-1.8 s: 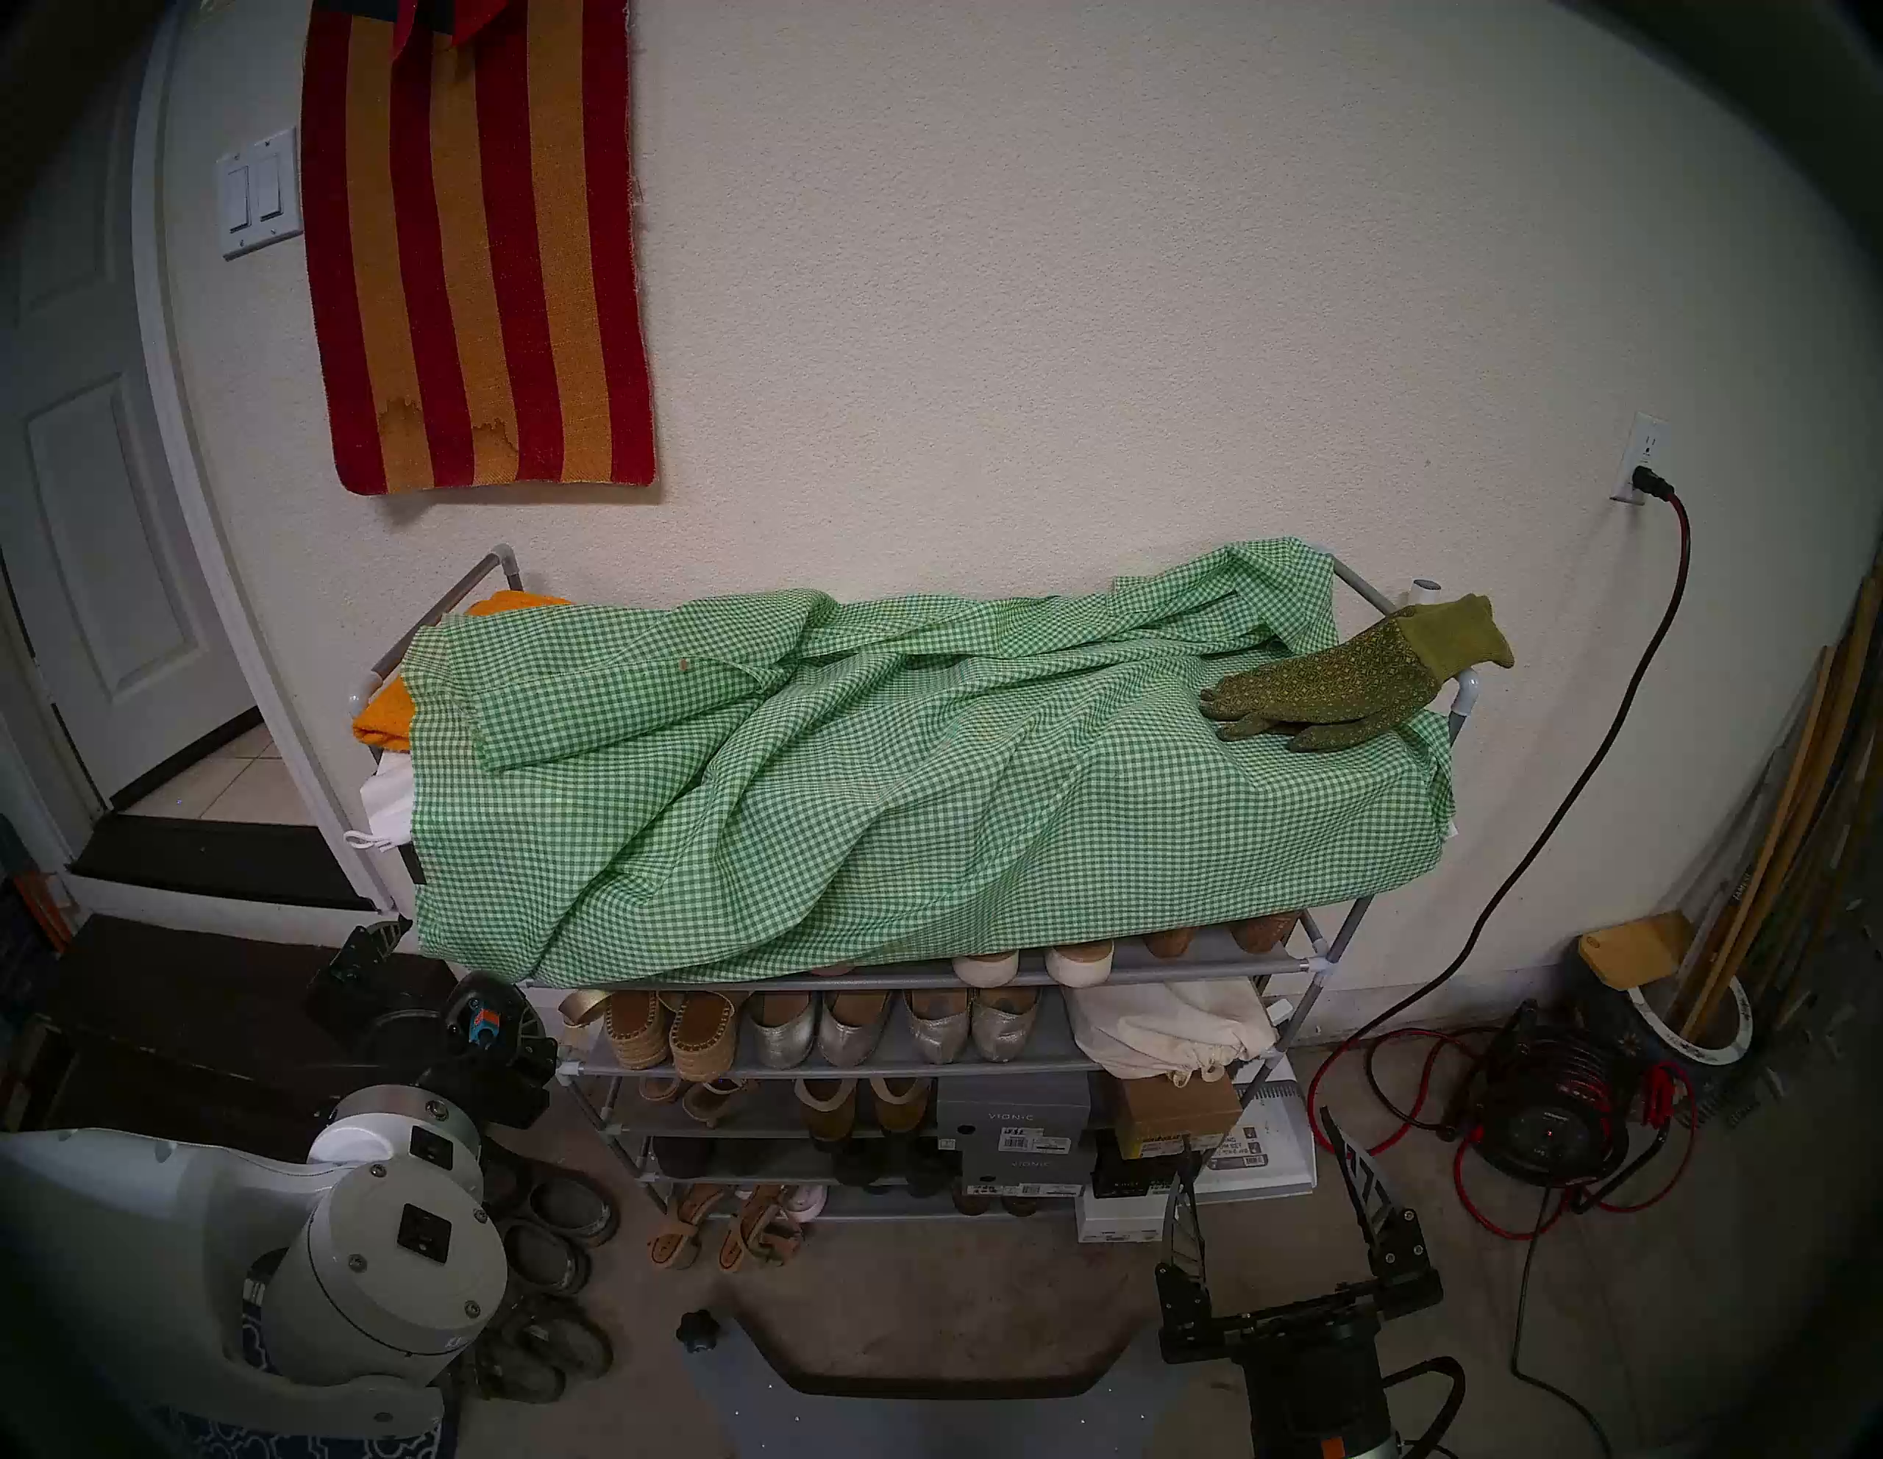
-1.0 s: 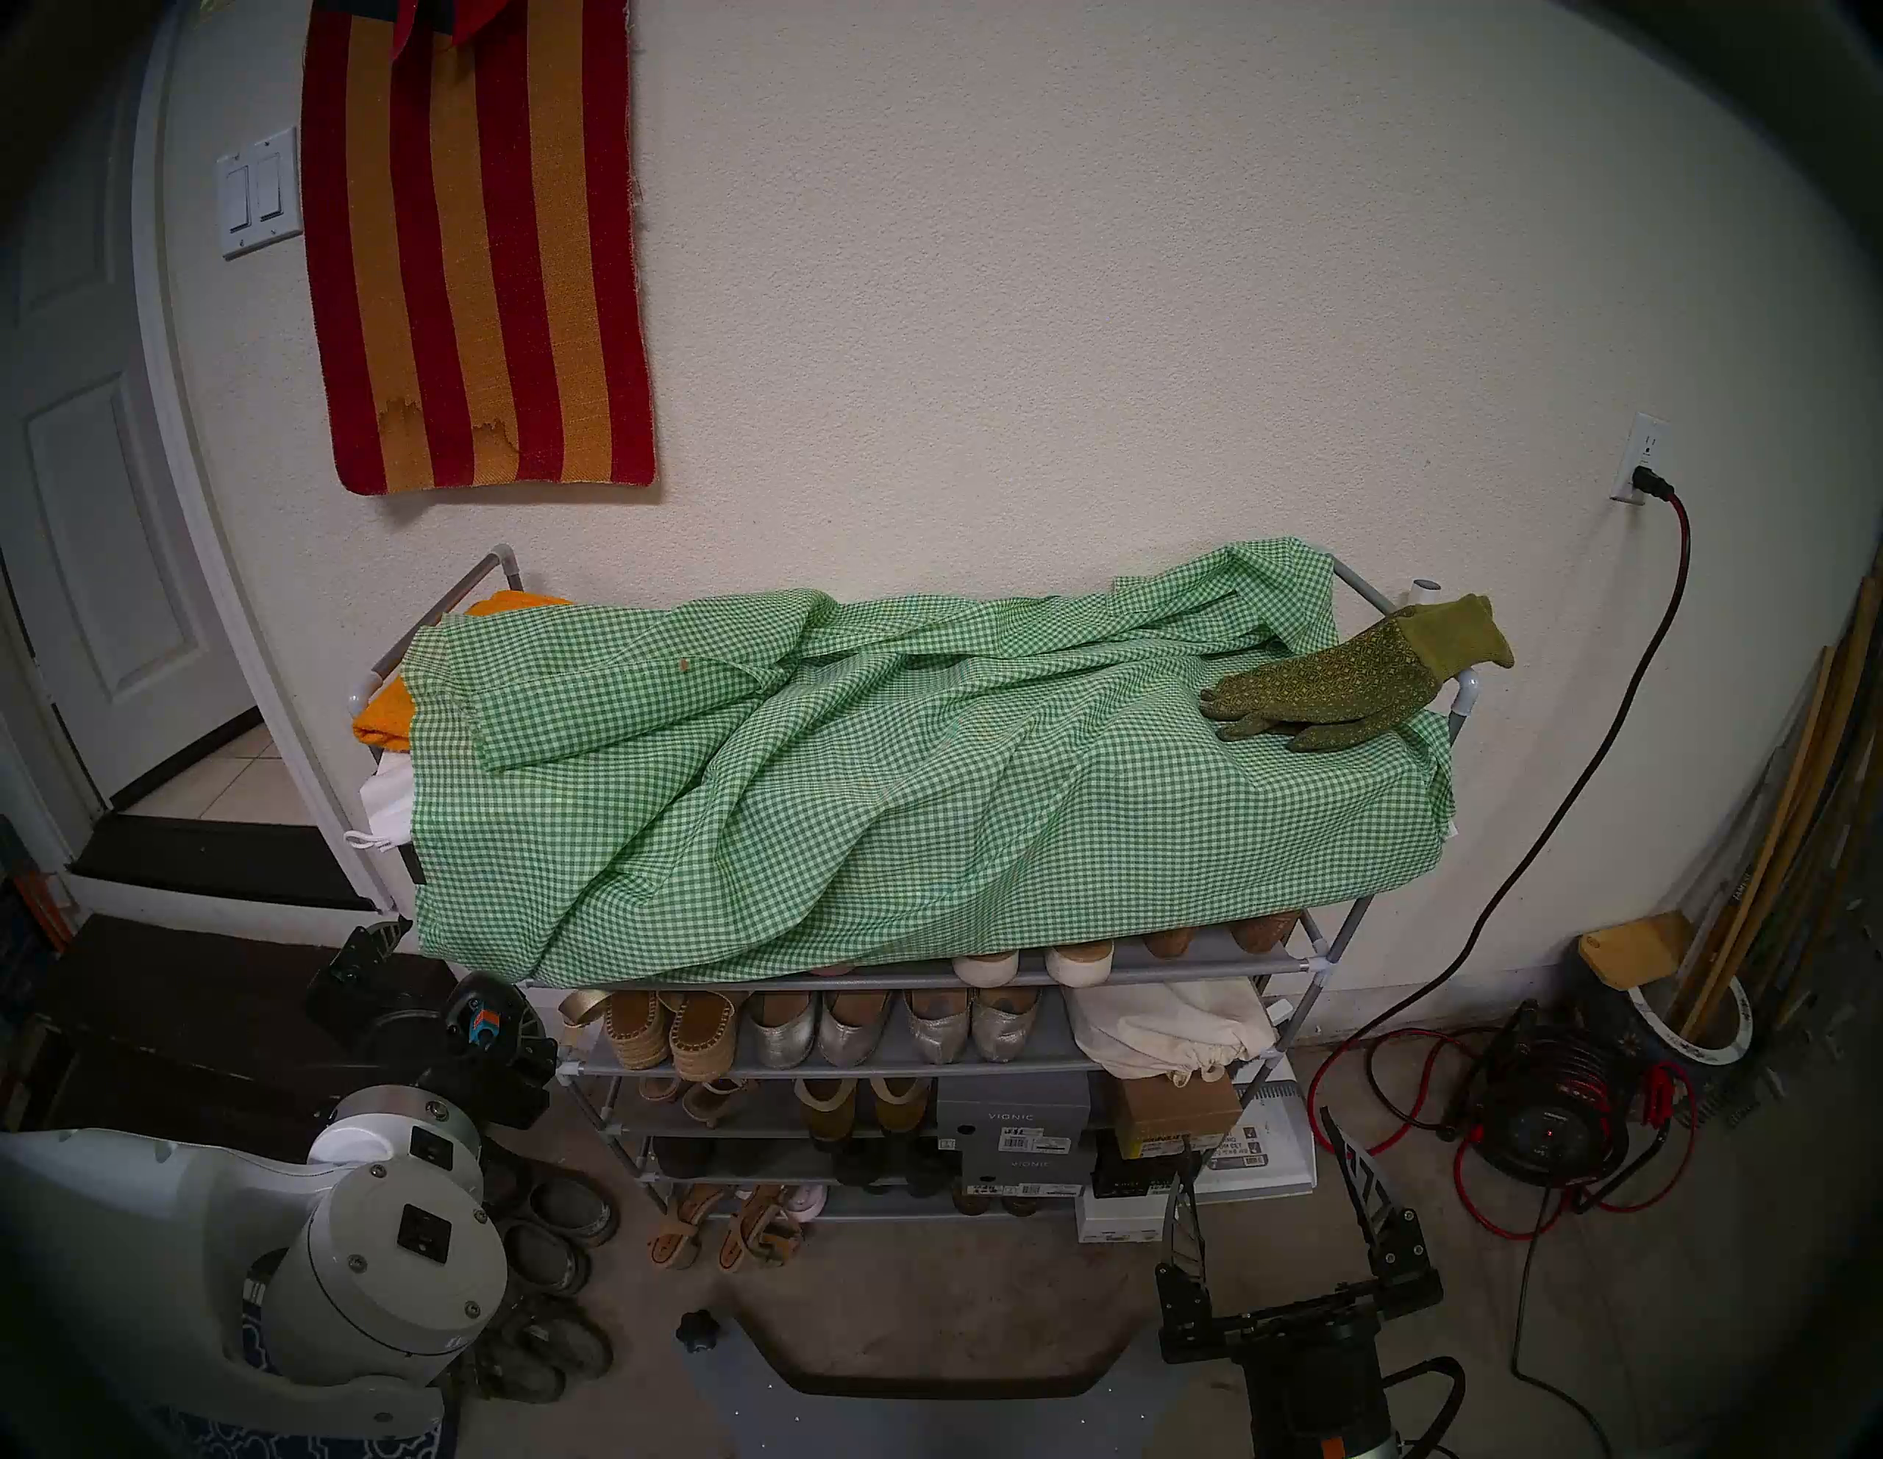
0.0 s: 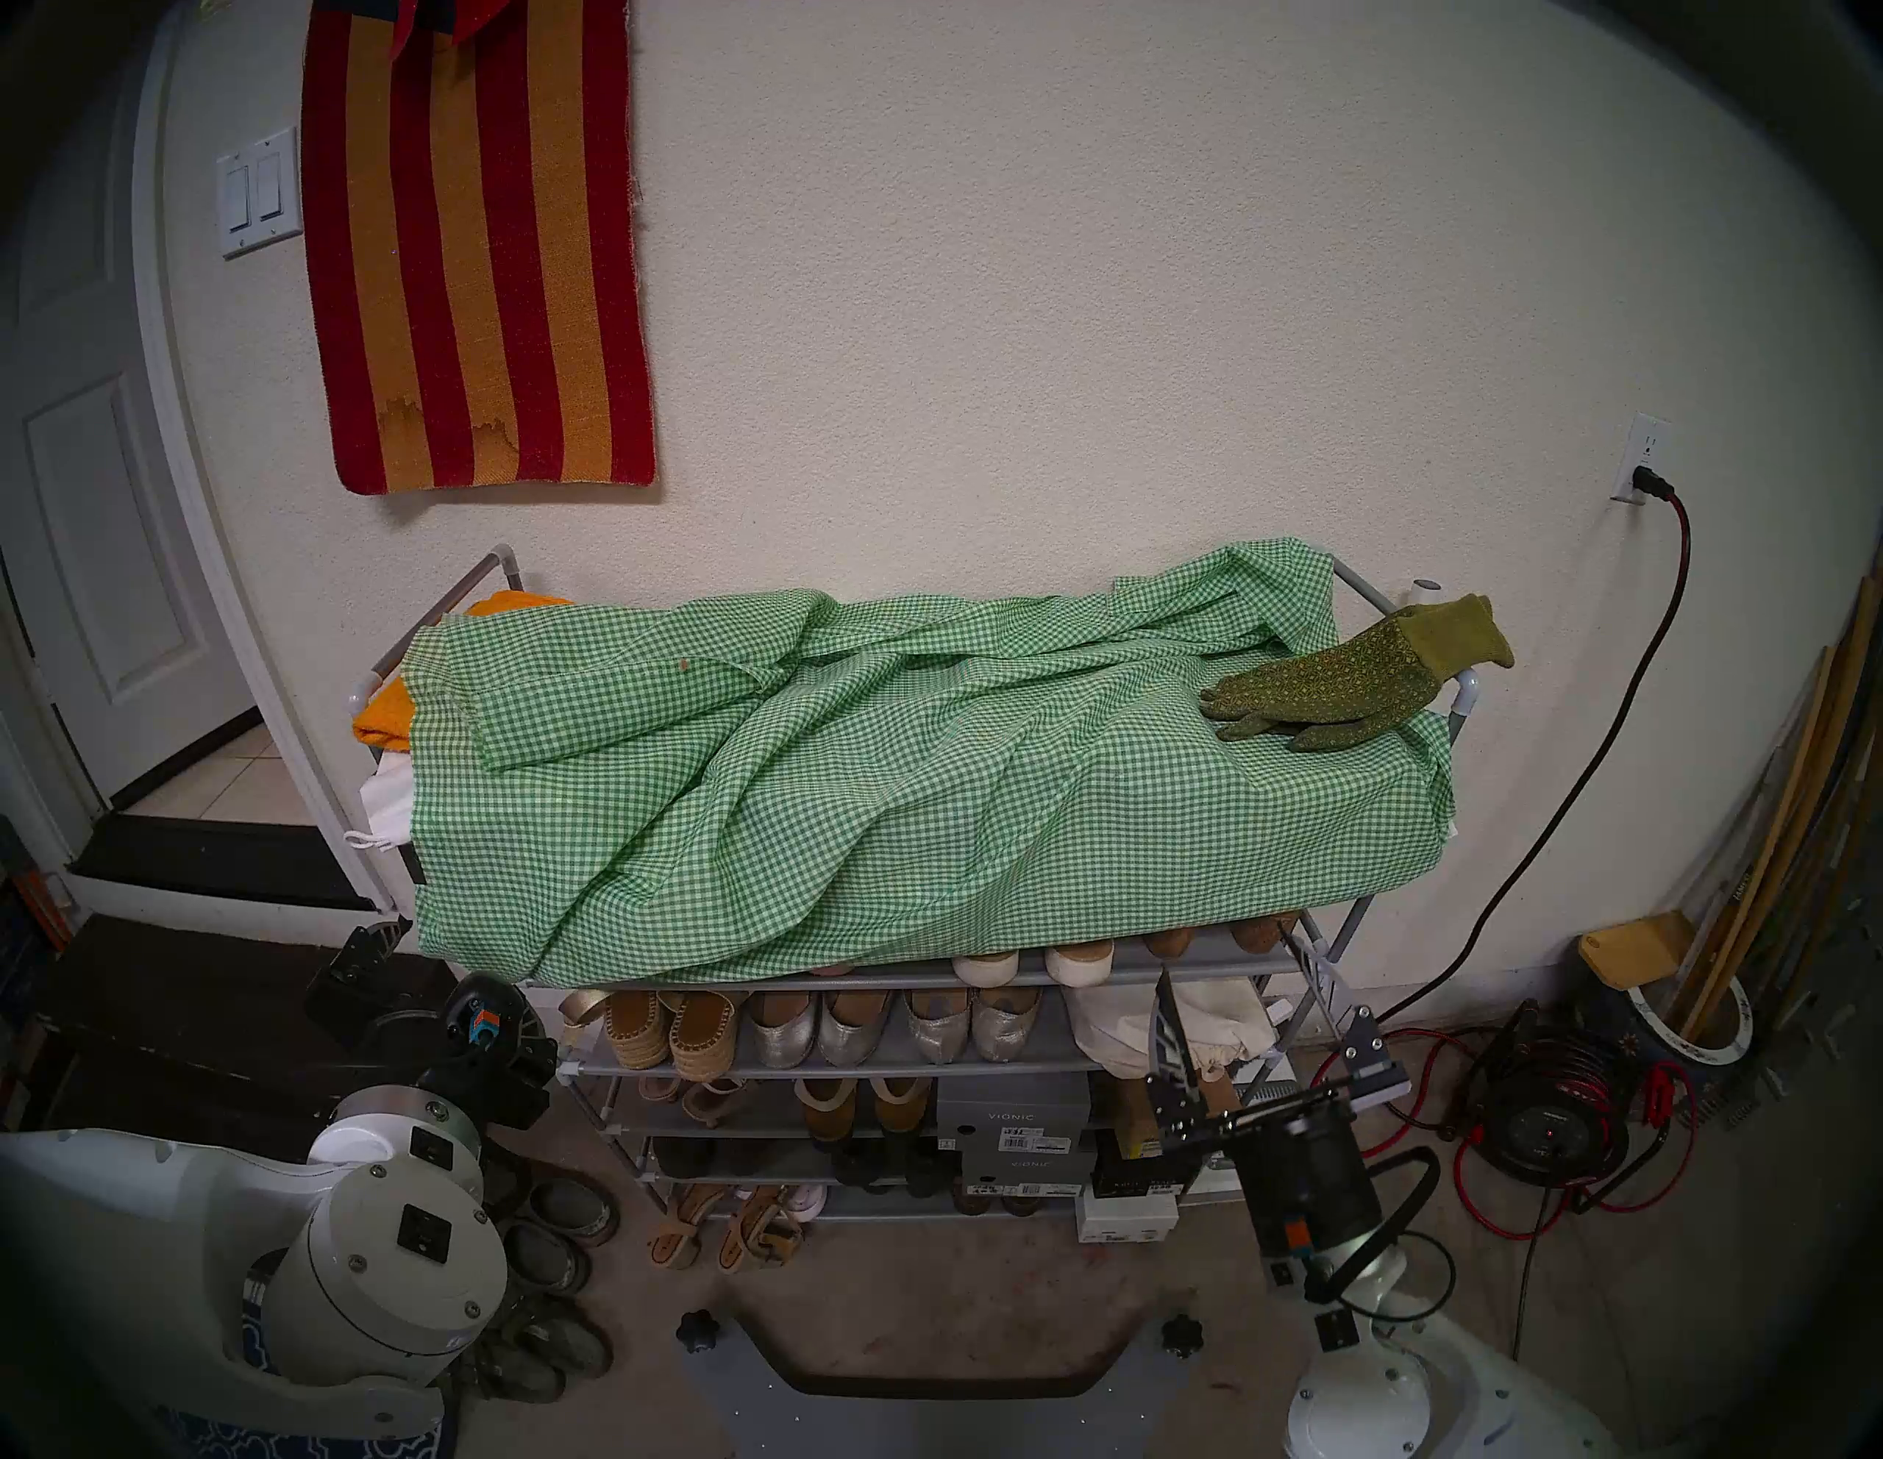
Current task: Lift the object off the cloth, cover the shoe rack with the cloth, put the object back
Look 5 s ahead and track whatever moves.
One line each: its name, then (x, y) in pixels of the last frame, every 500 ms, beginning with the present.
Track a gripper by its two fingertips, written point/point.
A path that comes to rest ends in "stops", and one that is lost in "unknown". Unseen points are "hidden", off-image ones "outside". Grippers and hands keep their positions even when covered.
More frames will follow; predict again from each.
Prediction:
robot's right gripper: (1284, 936)/(1169, 976) (1374, 822)/(1255, 854) (1510, 731)/(1384, 758) (1594, 688)/(1479, 717) (1605, 639)/(1498, 687) (1561, 624)/(1473, 702) (1522, 628)/(1464, 719) (1445, 621)/(1392, 717) (1489, 614)/(1412, 709) (1496, 622)/(1416, 716) (1358, 626)/(1322, 722)

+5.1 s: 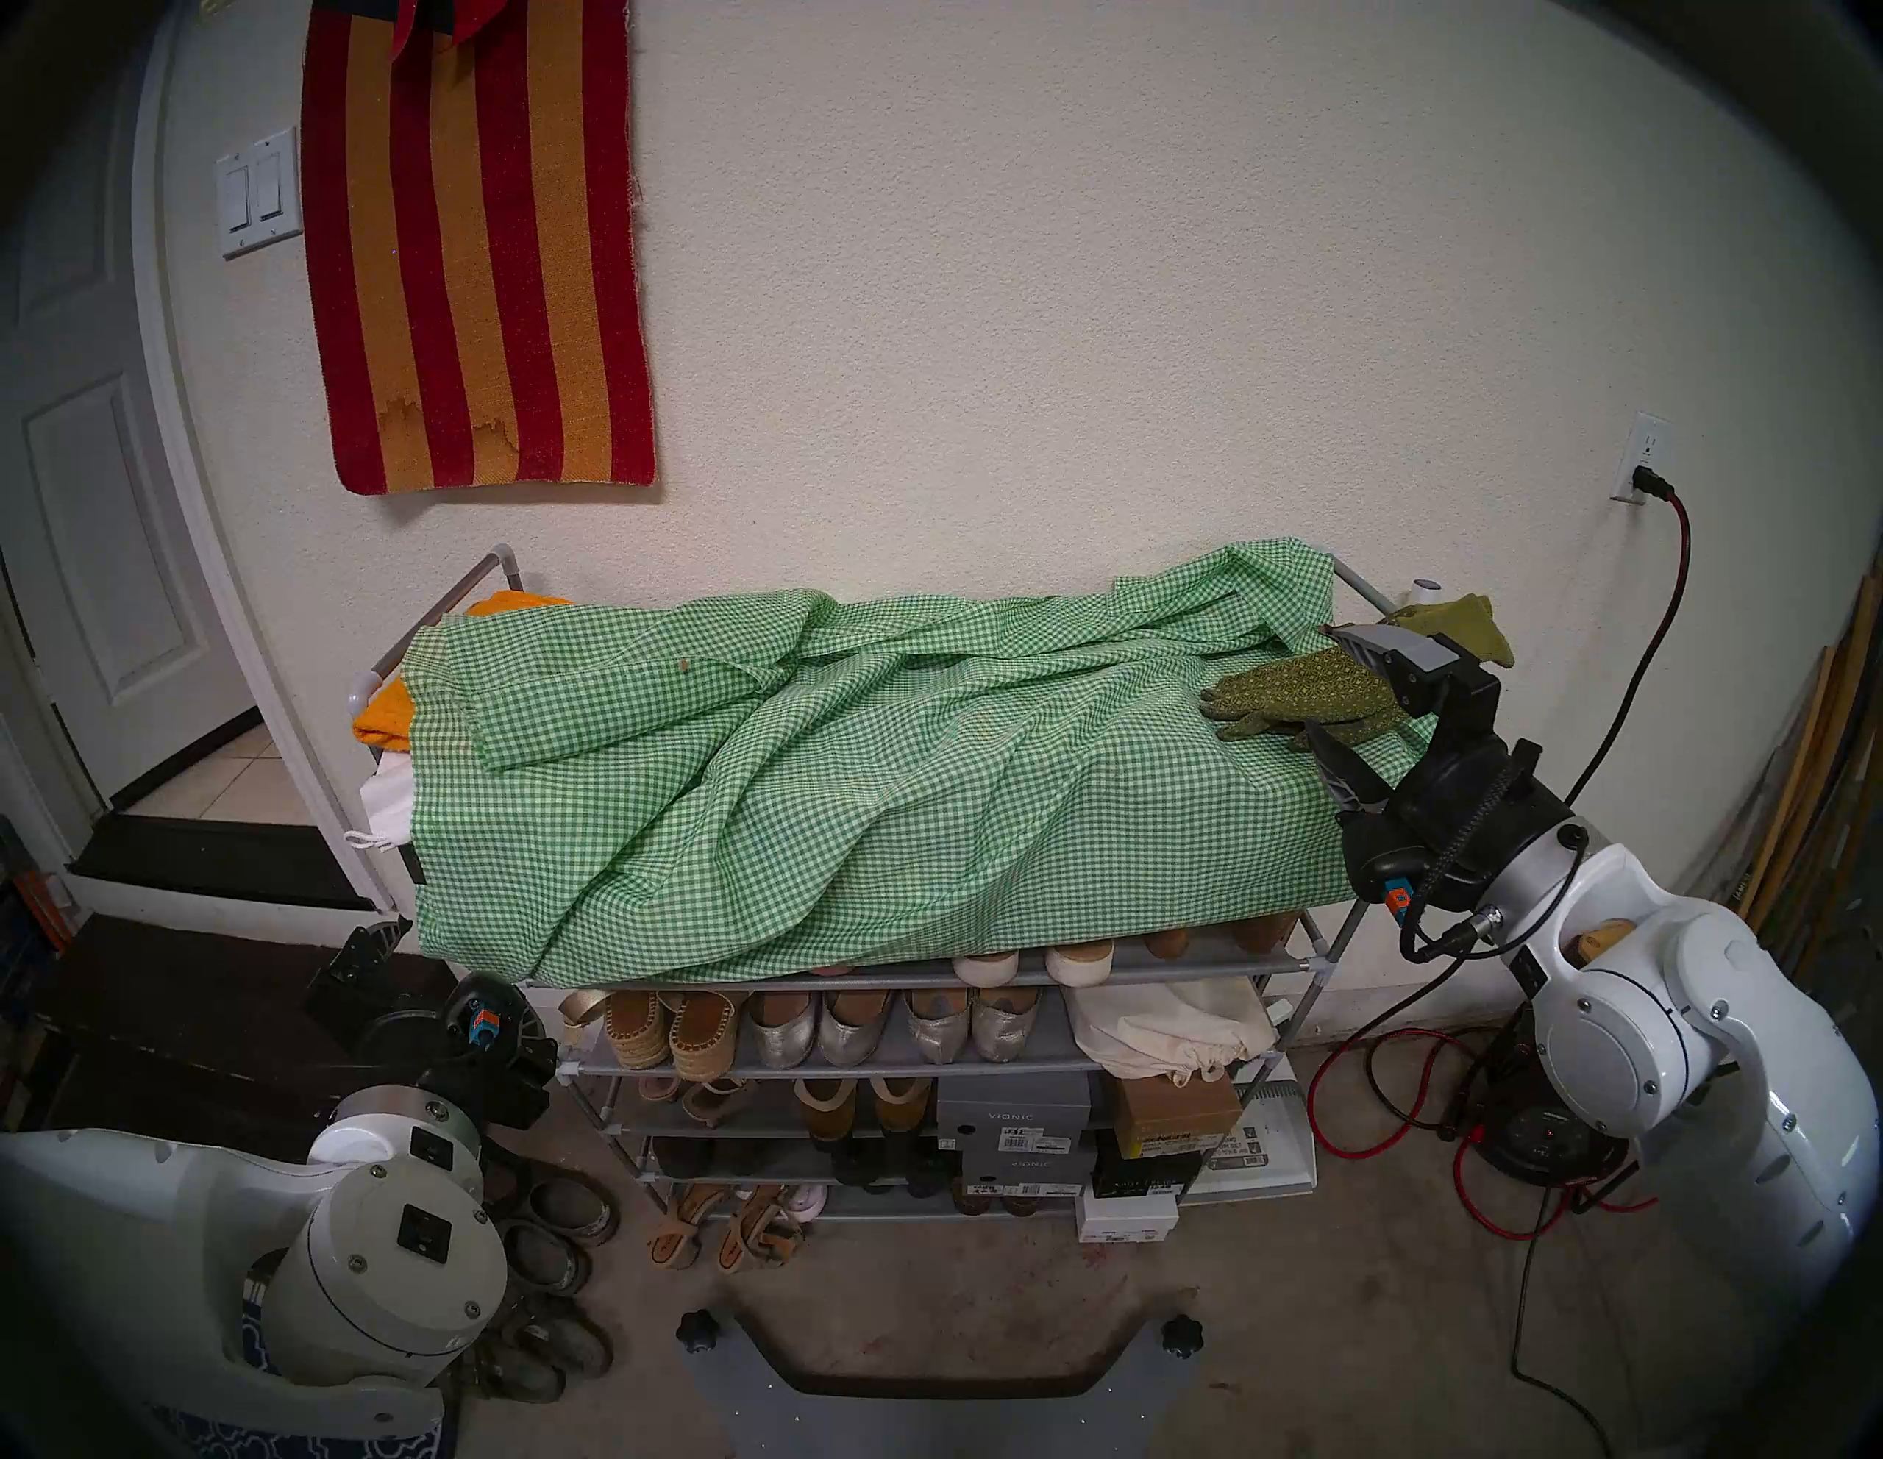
robot's right gripper: (1345, 626)/(1320, 720) (1365, 623)/(1367, 706) (1431, 641)/(1437, 721) (1463, 673)/(1469, 748) (1446, 692)/(1456, 760) (1456, 668)/(1469, 733) (1436, 657)/(1450, 720) (1438, 654)/(1450, 717) (1407, 651)/(1421, 713) (1406, 639)/(1420, 701) (1395, 632)/(1408, 694)

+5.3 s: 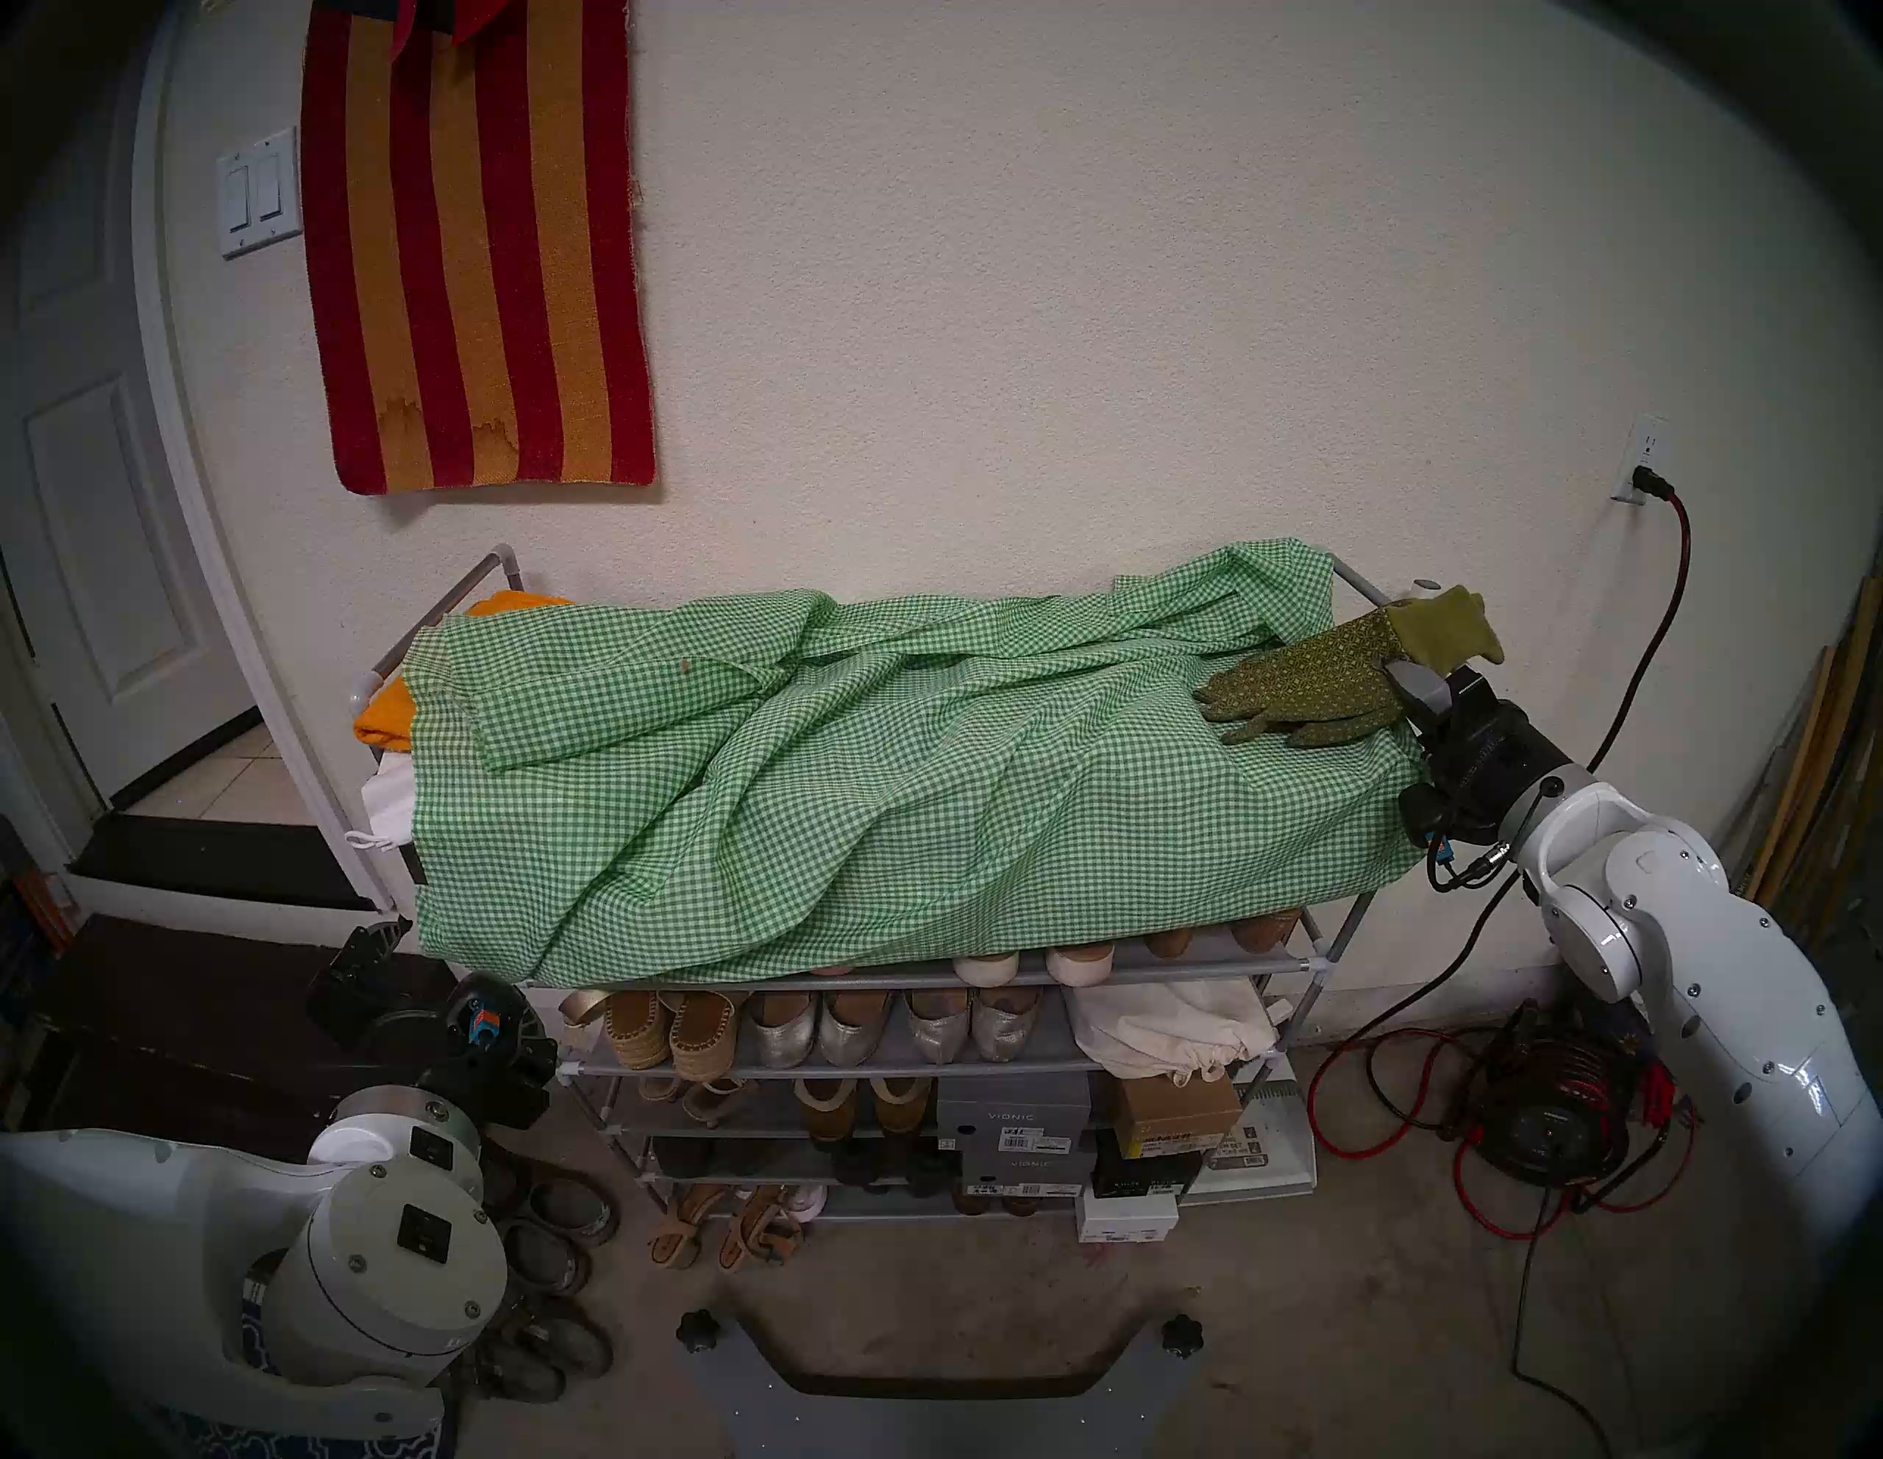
olive green glove: (1350, 668) (1368, 626) (1405, 582) (1428, 585) (1498, 611) (1606, 628) (1715, 659) (1779, 725) (1759, 787) (1752, 794) (1789, 777)
robot's right gripper: (1394, 653)/(1398, 671) (1417, 608)/(1418, 613) (1456, 567)/(1456, 570) (1473, 550)/(1473, 554) (1560, 572)/(1560, 575) (1681, 596)/(1681, 599) (1749, 671)/(1748, 674) outside (1758, 815)/(1758, 817) outside/(1759, 804) outside

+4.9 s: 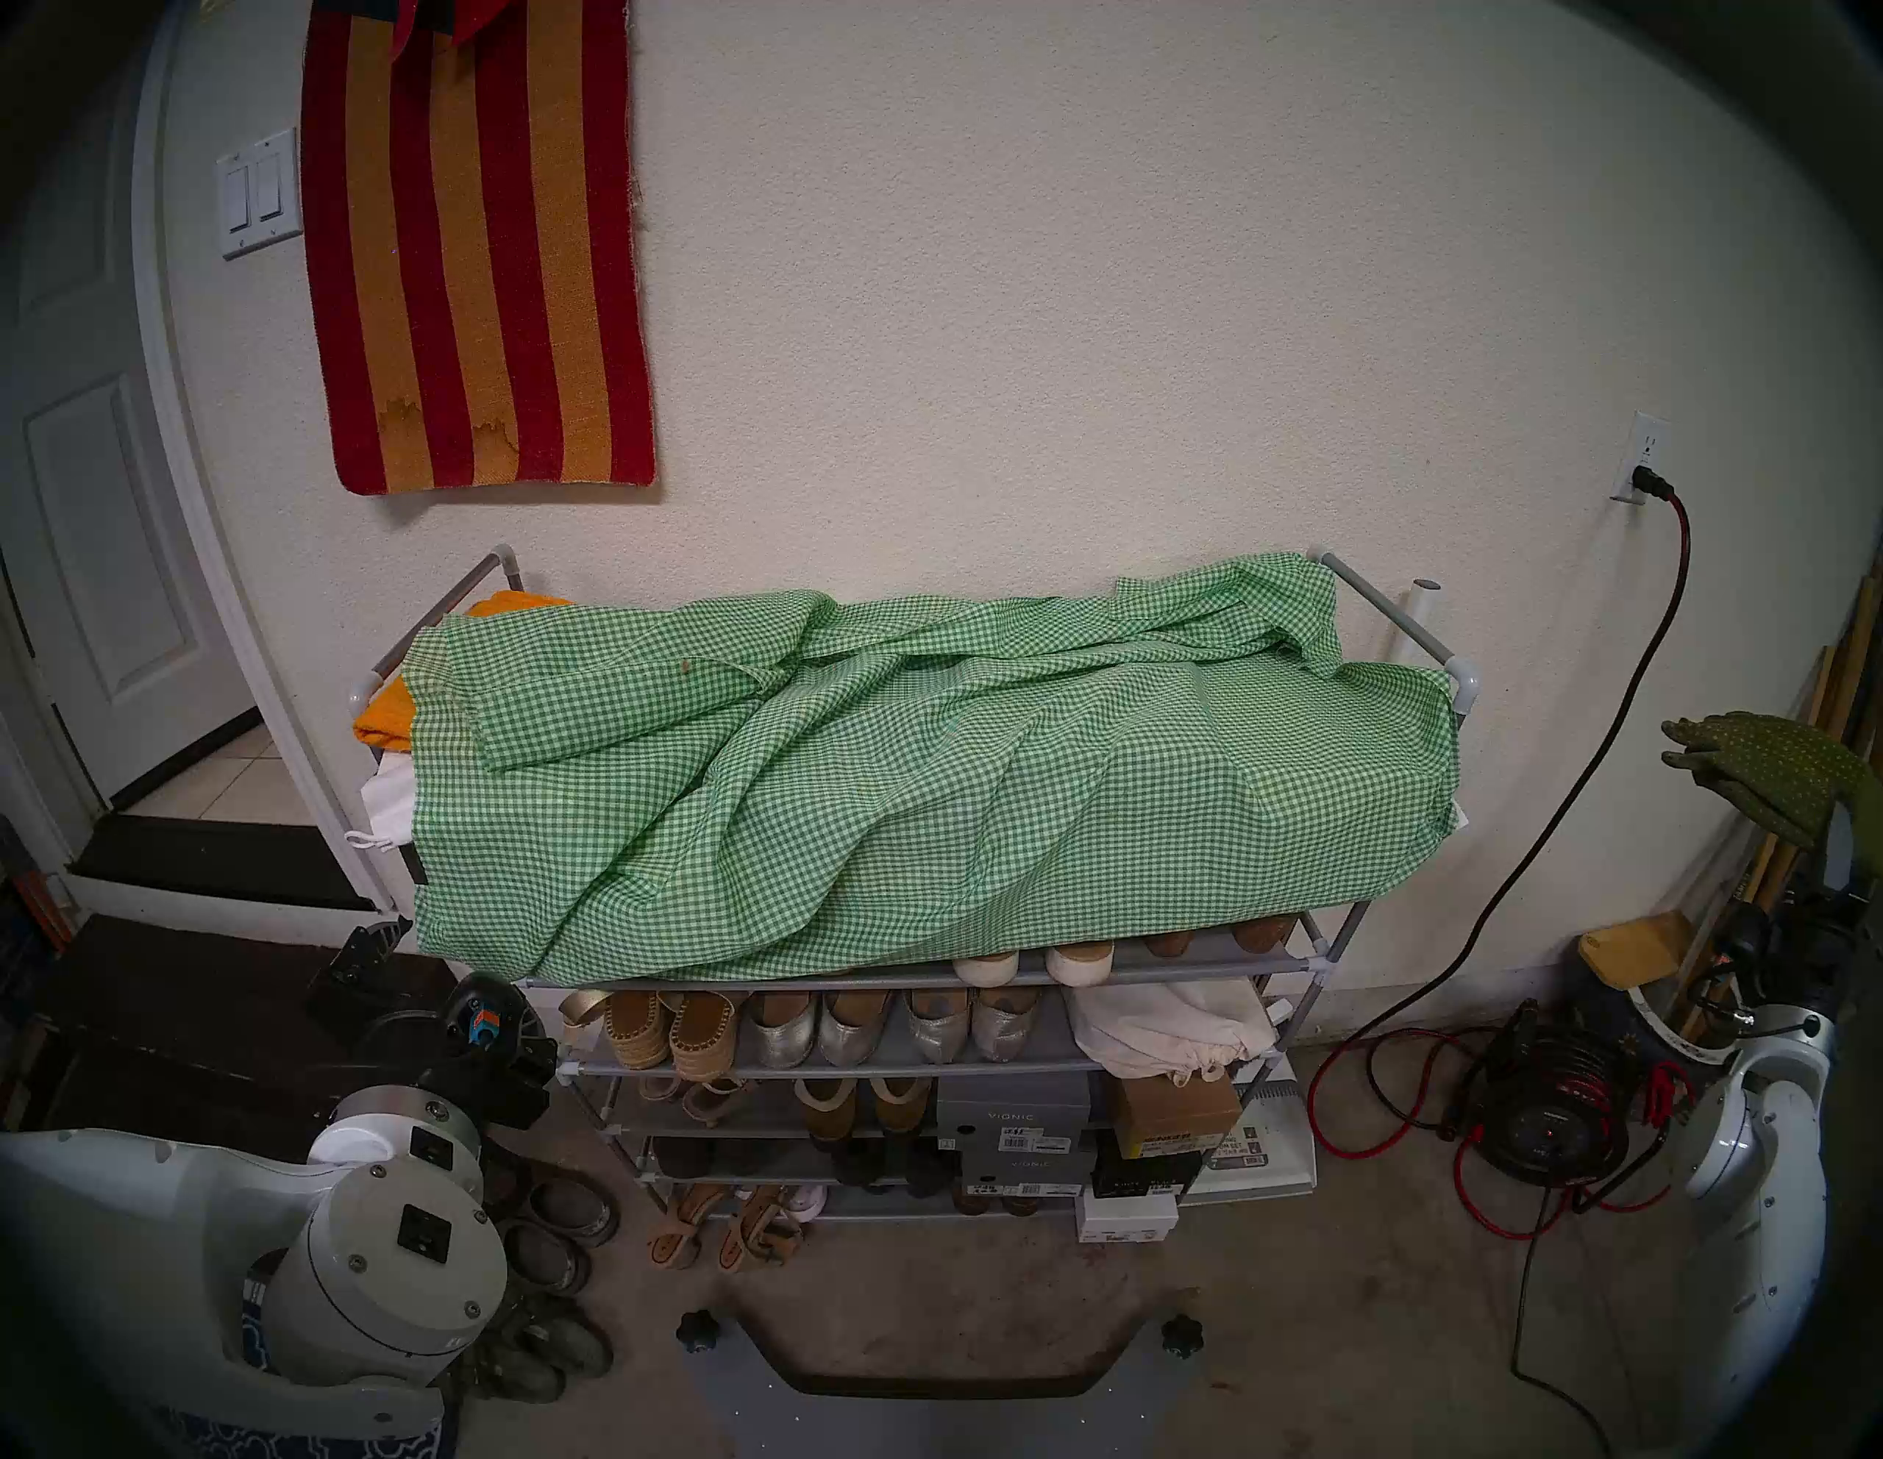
green checkered cloth: (915, 774) (915, 774) (917, 771) (919, 769) (921, 767) (918, 765) (916, 772) (913, 780) (909, 788) (897, 812) (883, 845)
robot's left gripper: (414, 928)/(516, 987) (411, 889)/(514, 948) (441, 755)/(536, 830) (420, 627)/(506, 713) (441, 658)/(516, 741) (449, 682)/(451, 685) (466, 758)/(469, 761) (499, 858)/(501, 861) (513, 931)/(515, 934) (551, 1113)/(553, 1117) (568, 1294)/(569, 1297)

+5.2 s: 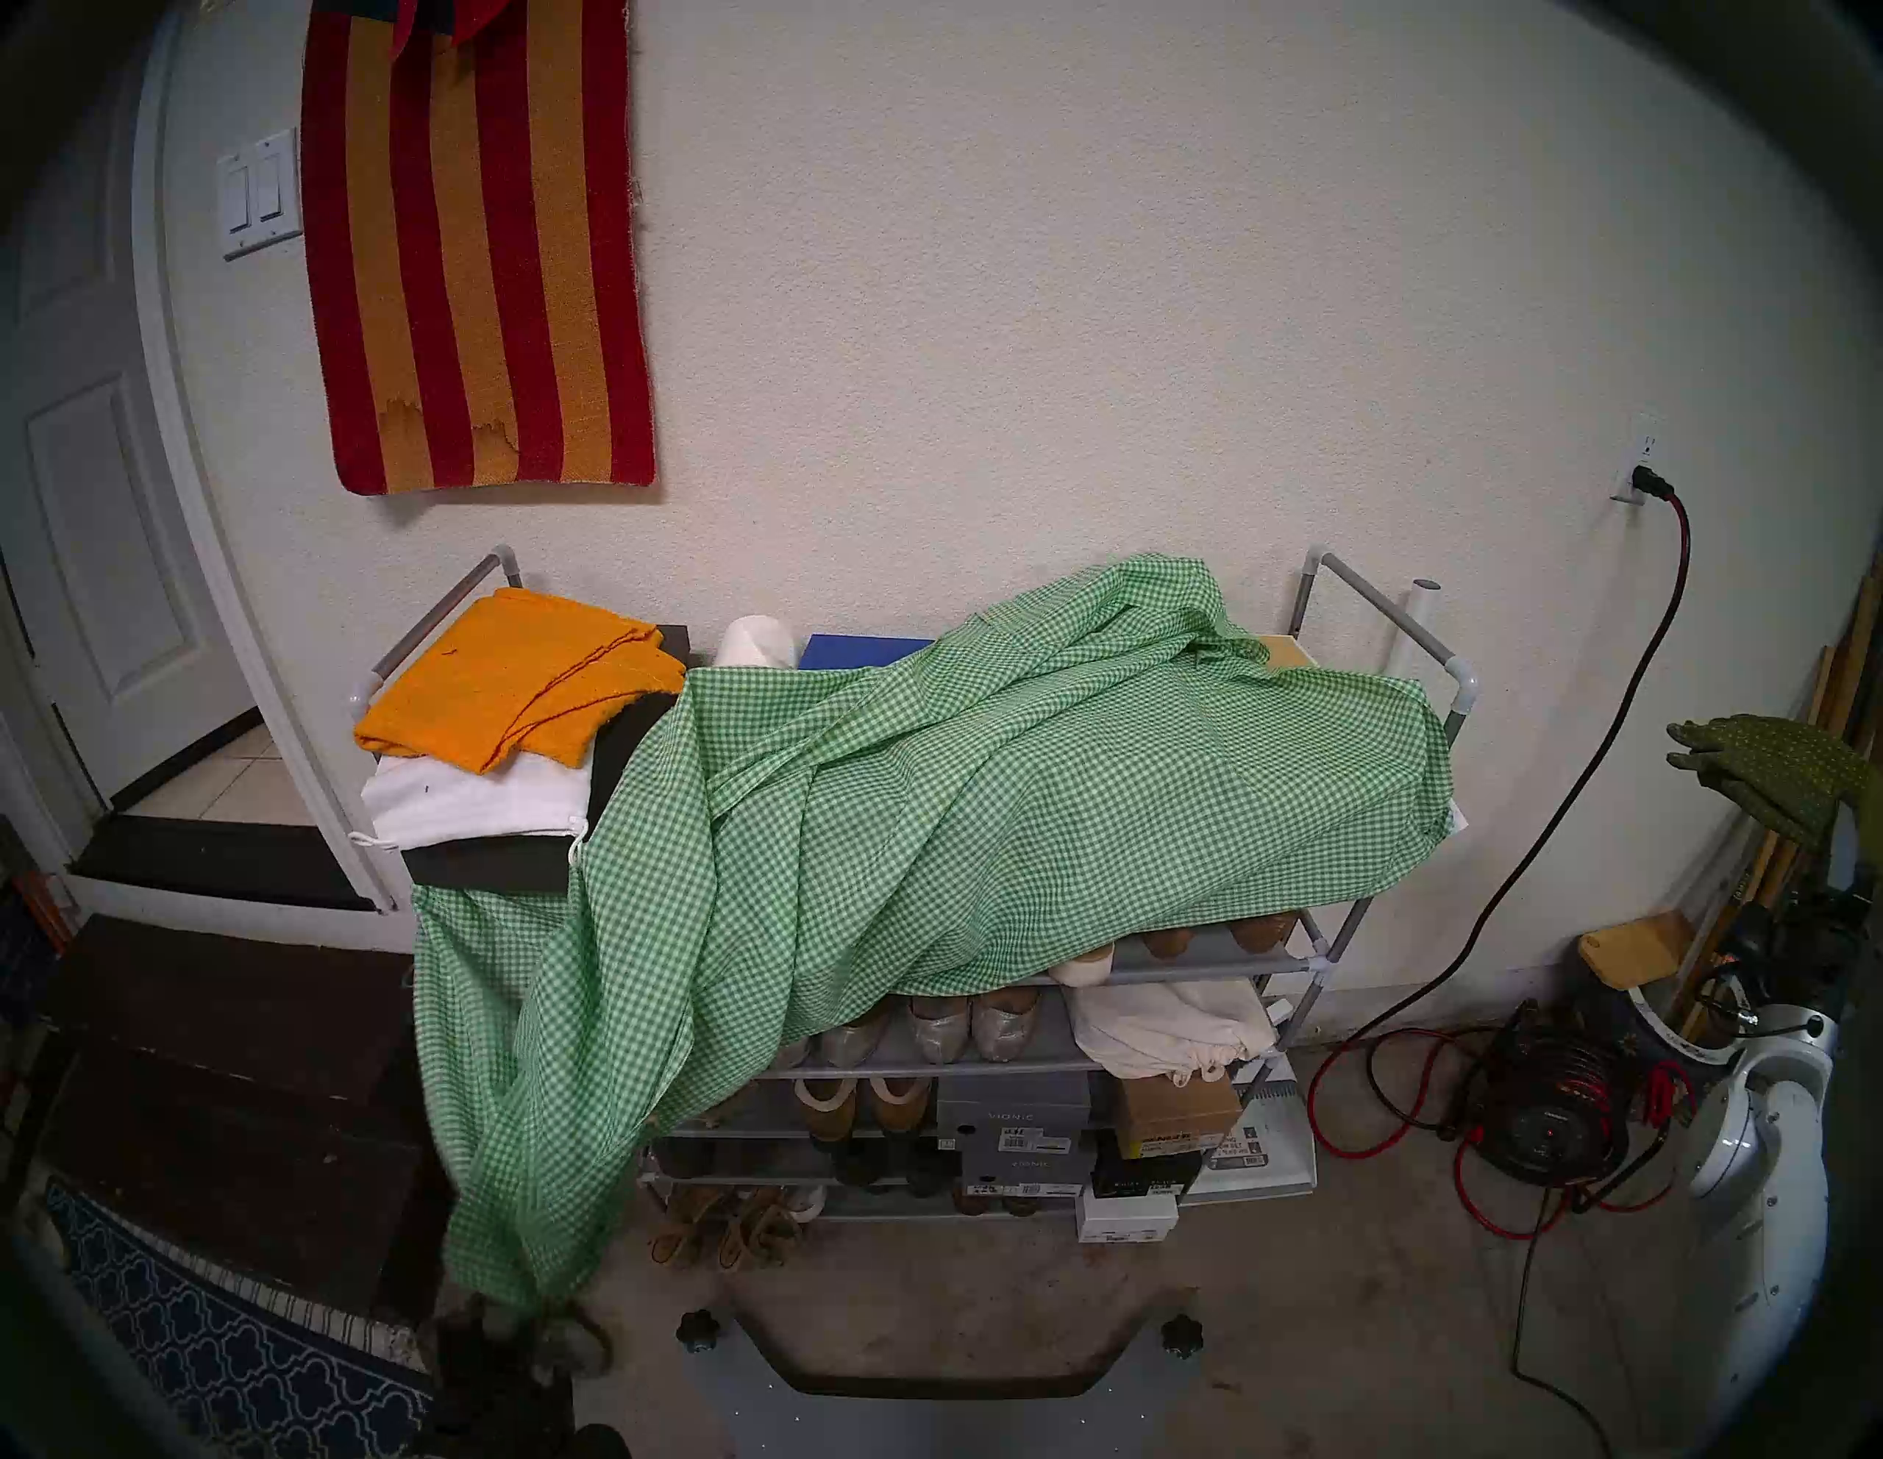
green checkered cloth: (877, 859) (897, 846) (897, 844) (897, 844) (897, 844) (897, 844) (897, 844) (897, 844) (897, 844) (905, 849) (918, 864)
robot's left gripper: (556, 1328)/(565, 1355) (449, 1326)/(475, 1414) (471, 1077)/(531, 1161) (470, 1072)/(551, 1152) (451, 1003)/(546, 1076) (569, 1018)/(653, 1103) (649, 1012)/(726, 1106) (652, 1003)/(725, 1089) (673, 982)/(744, 1064) (751, 993)/(753, 996) (768, 1192)/(769, 1195)

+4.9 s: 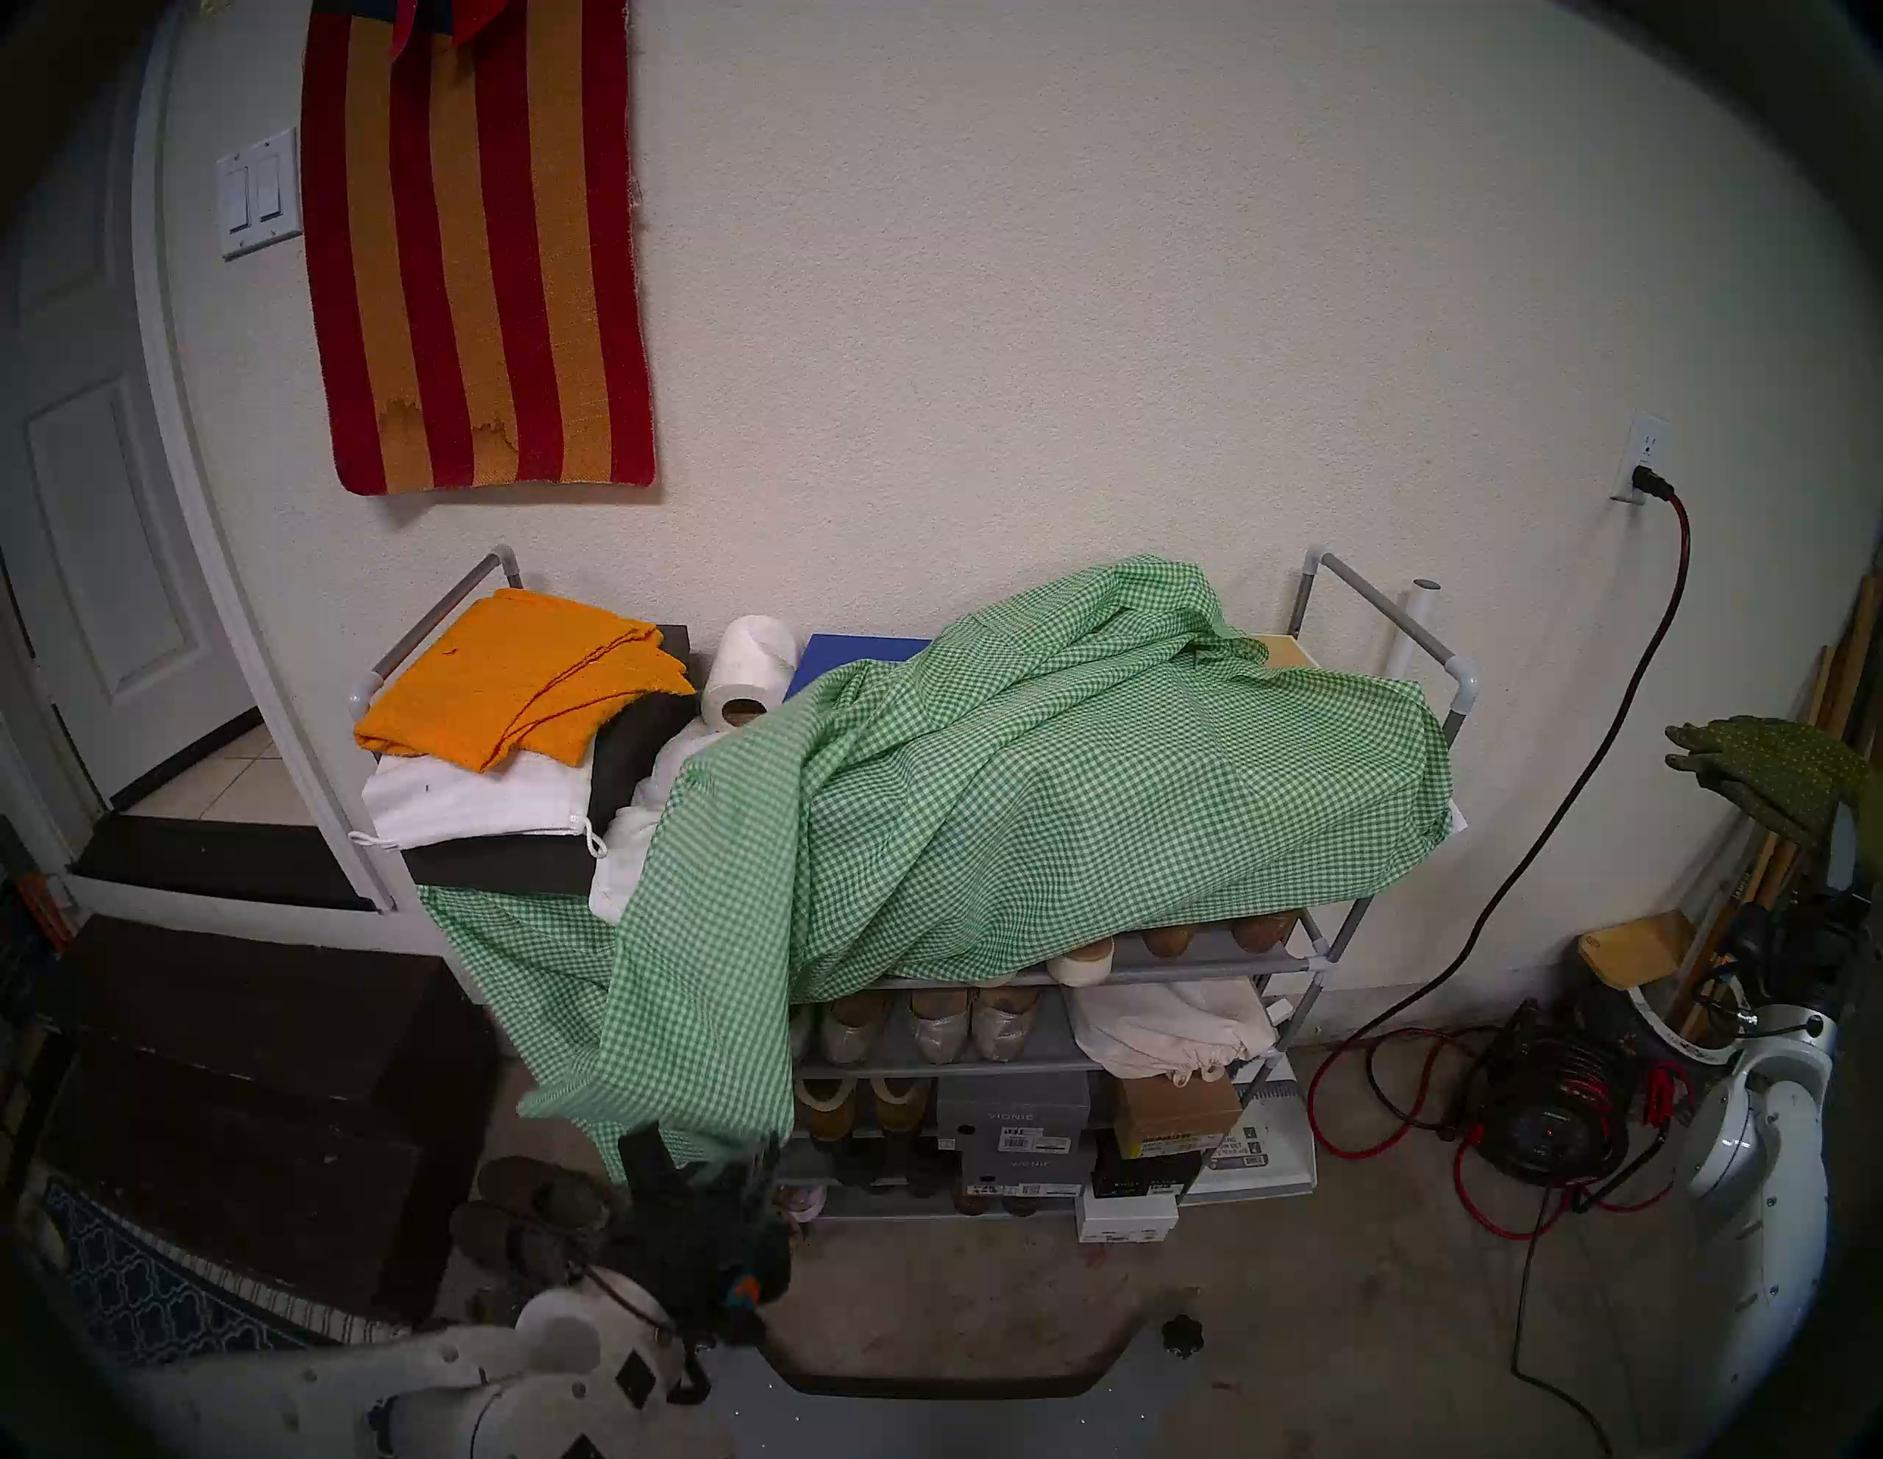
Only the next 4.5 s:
green checkered cloth: (915, 856) (917, 904) (868, 980) (881, 1025) (893, 1070) (903, 1105) (895, 1095) stops
robot's left gripper: (779, 1130)/(780, 1133) (697, 1307)/(697, 1310) (609, 1414)/(609, 1417) (553, 1416)/(553, 1418) (574, 1323)/(574, 1400) (540, 1130)/(558, 1207) (478, 1119)/(522, 1194) (399, 1067)/(457, 1134) (434, 1081)/(466, 1150) (413, 1052)/(442, 1117)

